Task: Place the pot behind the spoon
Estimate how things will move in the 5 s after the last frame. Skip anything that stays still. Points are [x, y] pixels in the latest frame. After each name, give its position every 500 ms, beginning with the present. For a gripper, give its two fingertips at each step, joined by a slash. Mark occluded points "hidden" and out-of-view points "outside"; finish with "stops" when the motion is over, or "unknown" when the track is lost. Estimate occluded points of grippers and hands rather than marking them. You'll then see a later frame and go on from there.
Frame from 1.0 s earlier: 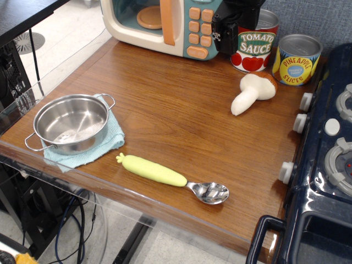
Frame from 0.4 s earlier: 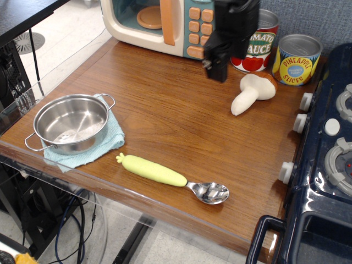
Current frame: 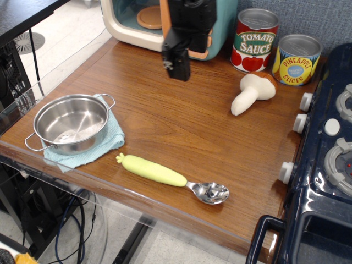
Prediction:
silver metal pot: [72, 124] [72, 124] [72, 124] [72, 124] [73, 125] [83, 112] [114, 85] [192, 100] [228, 134] [238, 137] [240, 138]
black robot gripper: [179, 79]/[199, 53] [137, 113]/[144, 82] [112, 143]/[106, 113] [98, 154]/[84, 127] [97, 152]/[92, 143] [96, 139]/[94, 129] [119, 116]/[118, 104] [189, 140]/[191, 126] [219, 175]/[223, 160] [224, 181]/[230, 164] [222, 174]/[250, 139]

